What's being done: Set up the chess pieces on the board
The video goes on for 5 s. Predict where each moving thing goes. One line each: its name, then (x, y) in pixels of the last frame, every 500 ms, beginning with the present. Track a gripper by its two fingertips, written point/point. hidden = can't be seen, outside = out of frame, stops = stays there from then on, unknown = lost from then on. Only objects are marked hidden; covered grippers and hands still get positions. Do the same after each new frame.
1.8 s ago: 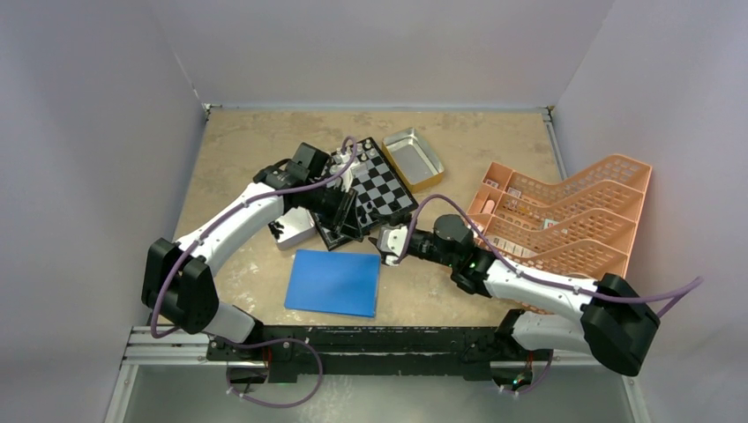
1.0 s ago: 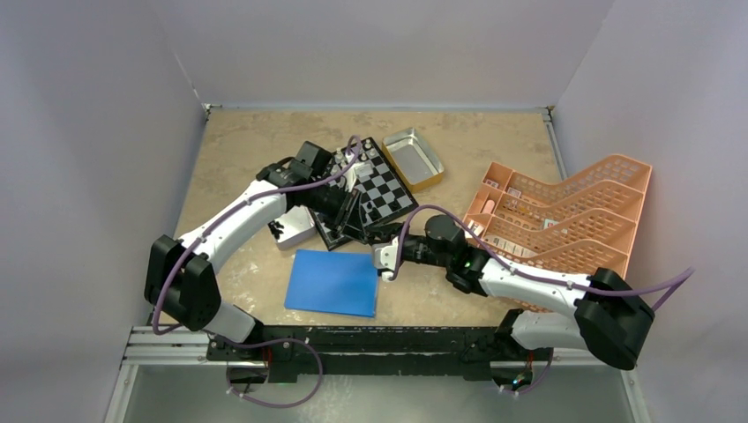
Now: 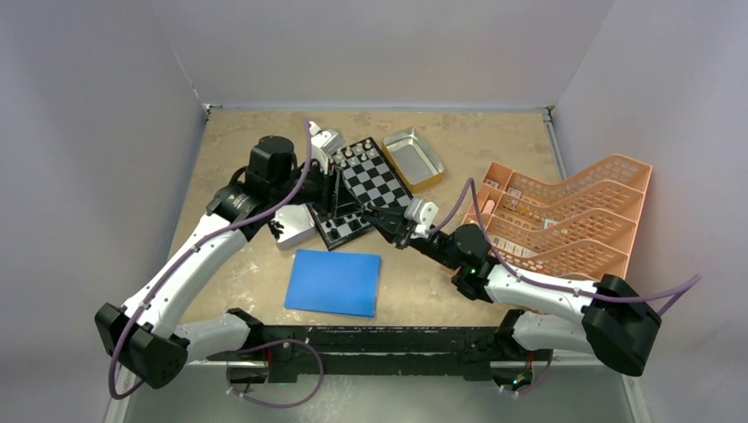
robot's left gripper: (358, 201)/(365, 206) (363, 197)/(370, 204) (369, 199)/(370, 200) (368, 189)/(370, 190) (395, 184)/(397, 186) (408, 193)/(411, 194) (408, 194)/(410, 196) (406, 197)/(408, 199) (404, 196)/(409, 200) (406, 188)/(414, 194) (371, 162)/(382, 166)
robot's right gripper: (364, 214)/(368, 208) (362, 207)/(365, 202) (363, 206)/(367, 201) (375, 213)/(402, 185) (435, 200)/(466, 179) (460, 200)/(491, 182) (459, 200)/(491, 183) (459, 200)/(491, 183) (459, 200)/(491, 183) (451, 199)/(483, 182) (434, 202)/(464, 187)

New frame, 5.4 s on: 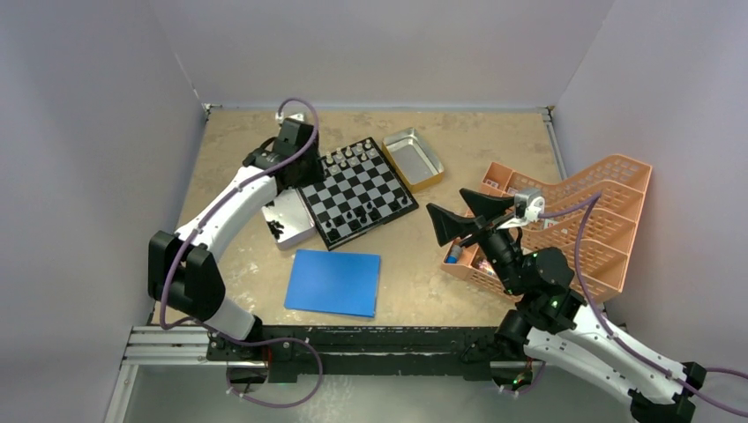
robot's left gripper: (309, 179)/(321, 176) (284, 209)/(292, 200) (277, 216)/(282, 206) (276, 219)/(281, 210) (274, 223)/(279, 213) (274, 225)/(279, 216) (276, 223)/(279, 217) (274, 221)/(278, 213) (275, 224)/(279, 216) (277, 224)/(279, 219) (279, 208)/(281, 203)
robot's right gripper: (427, 203)/(458, 189) (427, 205)/(457, 190) (423, 205)/(454, 189) (418, 204)/(450, 189) (416, 204)/(447, 189) (418, 203)/(449, 188) (417, 204)/(449, 189) (417, 204)/(448, 189) (416, 204)/(447, 188) (415, 204)/(446, 188) (399, 204)/(427, 192)

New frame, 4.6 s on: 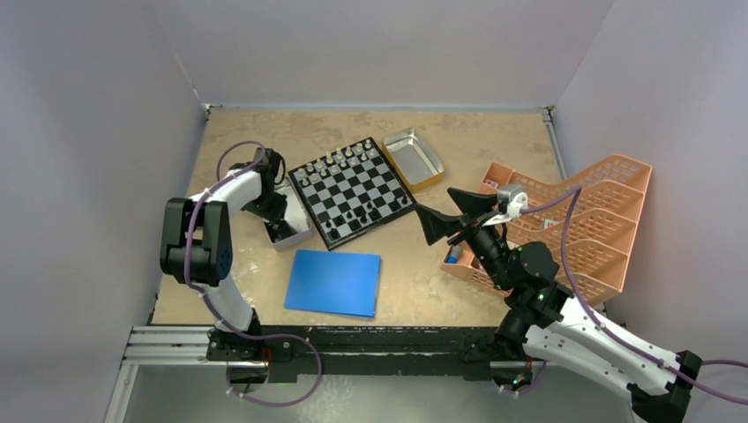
robot's left gripper: (277, 223)/(279, 218) (280, 204)/(282, 199) (296, 213)/(298, 207) (305, 209)/(306, 203) (310, 205)/(311, 200) (312, 204)/(313, 198) (312, 202)/(312, 197) (311, 201)/(312, 196) (306, 203)/(310, 188) (304, 201)/(318, 196) (306, 203)/(320, 207)
robot's right gripper: (415, 203)/(446, 188) (390, 206)/(417, 194) (358, 199)/(370, 193) (328, 197)/(334, 194) (312, 206)/(316, 204) (312, 201)/(315, 199) (310, 202)/(313, 201) (311, 201)/(312, 200) (330, 190)/(332, 189) (378, 160)/(380, 159) (389, 176)/(390, 176)

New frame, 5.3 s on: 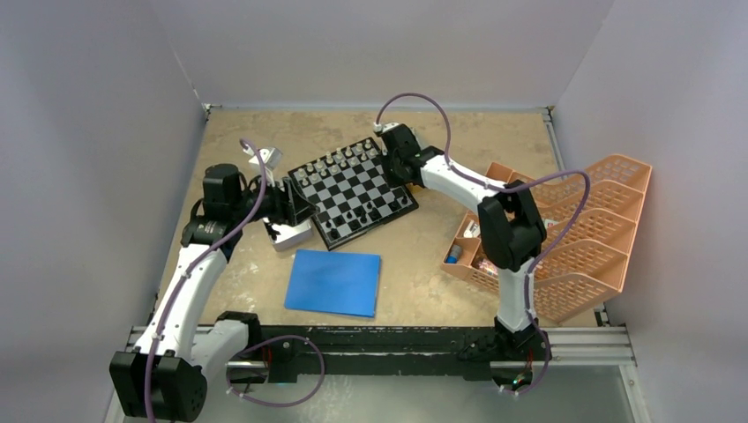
robot's right gripper: (391, 181)/(393, 181) (399, 181)/(400, 181) (398, 189)/(399, 188) (397, 191)/(399, 190) (395, 185)/(396, 185) (390, 184)/(397, 182) (394, 186)/(403, 182) (397, 191)/(403, 188) stops

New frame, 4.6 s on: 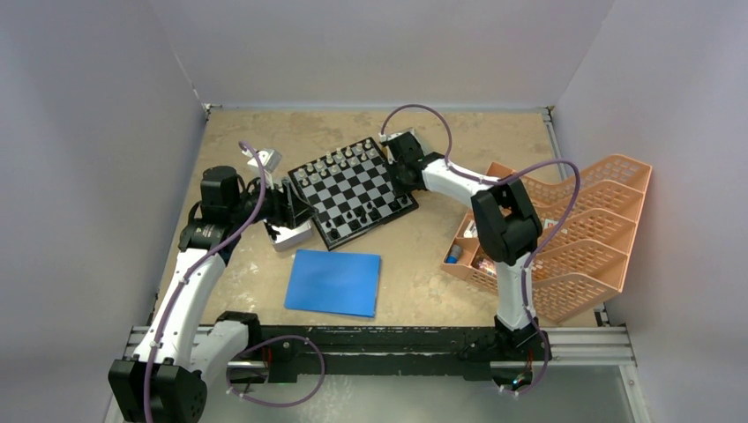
robot's left gripper: (302, 203)/(317, 209) (302, 203)/(317, 209) (302, 203)/(317, 208) (315, 194)/(324, 199) (340, 171)/(344, 185) (347, 171)/(350, 178) (351, 190)/(353, 189) (351, 193)/(353, 191) (352, 196)/(354, 194) (353, 195)/(354, 194) (354, 188)/(355, 186)
robot's right gripper: (397, 191)/(401, 189) (400, 194)/(404, 193) (401, 193)/(402, 193) (394, 176)/(395, 175) (377, 187)/(378, 187) (368, 191)/(369, 190) (361, 194)/(362, 193) (355, 199)/(356, 198) (352, 201)/(352, 200) (352, 200)/(353, 199) (361, 196)/(364, 191)

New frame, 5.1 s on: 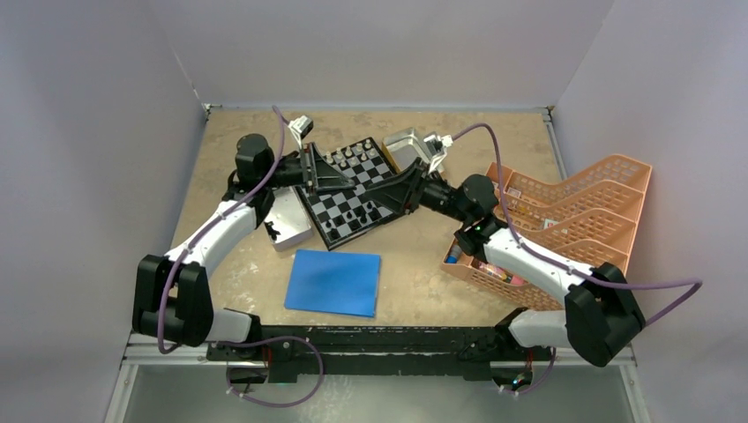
robot's left gripper: (353, 184)/(354, 183) (355, 185)/(355, 183) (356, 181)/(355, 179) (355, 179)/(355, 177) (358, 179)/(357, 177) (359, 181)/(358, 179) (358, 183)/(359, 181) (353, 182)/(358, 180) (327, 197)/(342, 201) (312, 204)/(329, 211) (311, 204)/(329, 212)
robot's right gripper: (365, 191)/(368, 186) (360, 187)/(361, 185) (358, 184)/(359, 182) (362, 177)/(364, 175) (356, 180)/(357, 178) (359, 182)/(359, 181) (360, 183)/(361, 182) (364, 181)/(365, 181) (381, 168)/(383, 168) (391, 179)/(393, 178) (398, 187)/(400, 186)

